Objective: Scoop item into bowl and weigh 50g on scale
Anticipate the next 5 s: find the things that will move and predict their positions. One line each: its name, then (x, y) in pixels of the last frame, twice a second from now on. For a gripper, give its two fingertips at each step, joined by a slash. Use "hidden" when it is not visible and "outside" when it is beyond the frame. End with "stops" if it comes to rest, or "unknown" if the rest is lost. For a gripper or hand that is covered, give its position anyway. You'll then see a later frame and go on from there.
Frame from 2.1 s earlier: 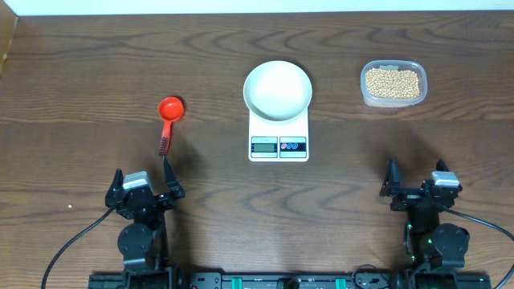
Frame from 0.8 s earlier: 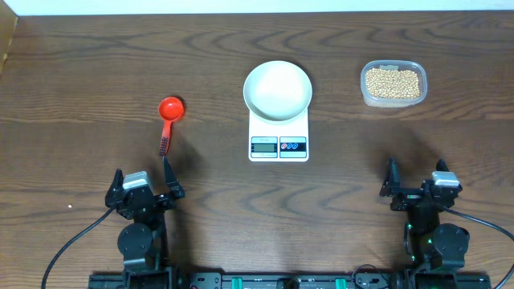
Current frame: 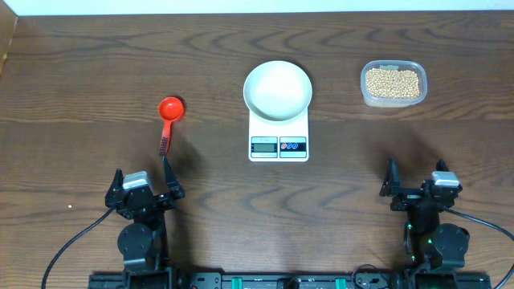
robot's left gripper: (122, 170)/(165, 160) (122, 170)/(165, 160) (122, 170)/(165, 160) (122, 170)/(165, 160) (122, 170)/(165, 160) (127, 168)/(169, 160) (126, 158)/(169, 151) (128, 101)/(169, 96) (127, 95)/(159, 85) (135, 94)/(163, 89) (157, 108)/(172, 106)

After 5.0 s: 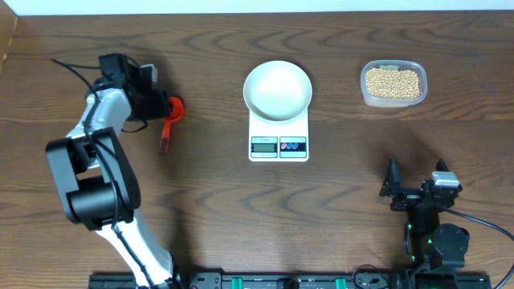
red measuring scoop: (169, 119) (173, 114) (186, 106) (199, 97) (213, 92) (228, 90) (242, 88) (254, 91) (262, 93) (269, 96) (278, 101)
robot's left gripper: (157, 108)/(172, 106) (163, 105)/(165, 105) (142, 85)/(143, 84) (162, 104)/(163, 103) (202, 92)/(203, 91) (211, 86)/(211, 84) (223, 93)/(224, 91) (245, 99)/(246, 98) (245, 99)/(246, 98) (254, 103)/(254, 101) (266, 109)/(267, 108)
robot's right gripper: (391, 159)/(436, 161) (391, 159)/(436, 161) (391, 159)/(436, 161) (396, 155)/(442, 157) (370, 162)/(412, 147) (357, 127)/(389, 103) (308, 119)/(327, 103) (311, 112)/(324, 110) (293, 115)/(302, 115) (290, 115)/(294, 115) (290, 112)/(294, 112)

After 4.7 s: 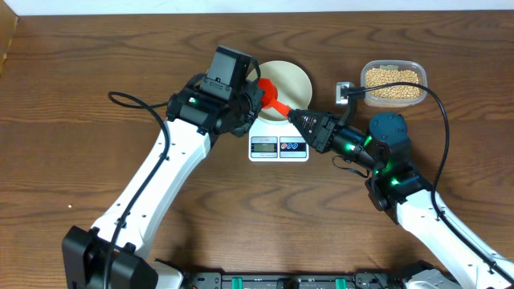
red measuring scoop: (273, 99) (282, 103) (281, 100) (282, 101) (283, 102) (284, 103) (284, 103) (286, 103) (296, 101) (310, 99) (333, 96)
robot's left gripper: (259, 105)/(259, 104) (266, 109)/(266, 107) (264, 105)/(265, 104) (265, 106)/(266, 104) (267, 107)/(268, 106) (267, 107)/(268, 106) (267, 107)/(268, 106) (260, 117)/(273, 97) (247, 113)/(267, 95) (240, 104)/(267, 101) (249, 108)/(275, 111)
robot's right gripper: (290, 114)/(294, 114) (290, 112)/(294, 112) (291, 113)/(294, 113) (291, 114)/(293, 114) (292, 114)/(292, 114) (292, 114)/(292, 114) (293, 114)/(293, 114) (293, 113)/(293, 113) (304, 112)/(304, 112) (319, 111)/(319, 111) (350, 92)/(350, 92)

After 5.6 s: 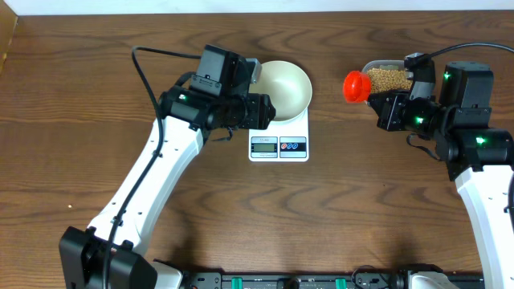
red measuring scoop: (363, 92) (376, 90) (381, 92) (383, 93) (385, 94) stops
robot's left gripper: (253, 110)/(274, 113) (270, 146)/(277, 147) (280, 154)/(281, 154) (284, 149)/(285, 150) (286, 150)/(287, 150) (284, 146)/(286, 146) stops
robot's right gripper: (370, 98)/(370, 98) (382, 97)/(382, 97) (387, 98)/(387, 98) (388, 100)/(388, 100) (389, 101)/(389, 101) stops

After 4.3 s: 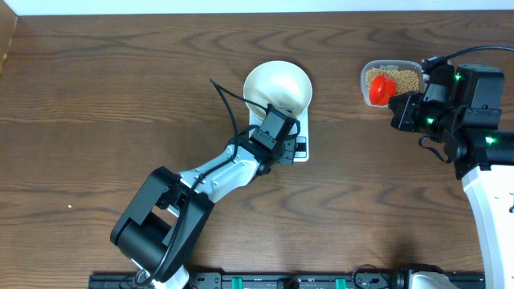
red measuring scoop: (387, 93) (388, 93) (389, 93) (389, 94) (389, 96) (389, 97) (390, 97) (391, 96) (398, 64) (414, 42) (425, 38)
robot's left gripper: (284, 144)/(285, 145) (285, 144)/(286, 144) (285, 145)/(287, 145) (286, 144)/(287, 144) (283, 145)/(285, 146) (281, 144)/(283, 144) (266, 150)/(267, 150) (252, 146)/(254, 146) (183, 94)/(184, 94) (176, 85)/(177, 85) (172, 73)/(173, 72)
robot's right gripper: (392, 100)/(392, 100) (393, 100)/(393, 100) (393, 100)/(393, 100) (393, 101)/(393, 101) (393, 103)/(393, 103) (392, 104)/(392, 104) (393, 104)/(393, 104) (394, 102)/(394, 102) (401, 68)/(401, 68) (408, 62)/(408, 62) (430, 45)/(430, 45)

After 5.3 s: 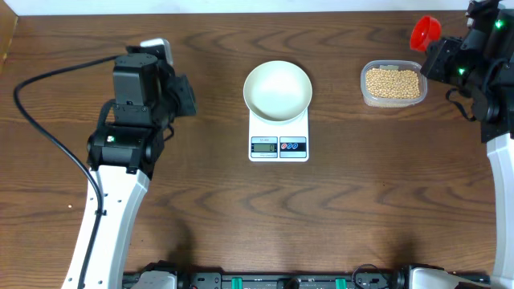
red measuring scoop: (429, 39) (426, 51) (424, 55) (424, 56) (424, 58) (423, 59) (423, 59) (423, 59) (423, 60) (424, 66) (430, 73)
robot's left gripper: (180, 80)/(181, 80) (192, 101)/(194, 101) (222, 117)/(223, 117) (223, 114)/(228, 118) (210, 112)/(242, 134) stops
robot's right gripper: (430, 47)/(430, 47) (428, 57)/(428, 57) (427, 60)/(427, 60) (427, 61)/(427, 61) (426, 64)/(426, 64) (426, 64)/(426, 64) (426, 64)/(426, 64) (426, 64)/(426, 64) (425, 66)/(425, 66) (425, 73)/(425, 73) (433, 78)/(433, 78)

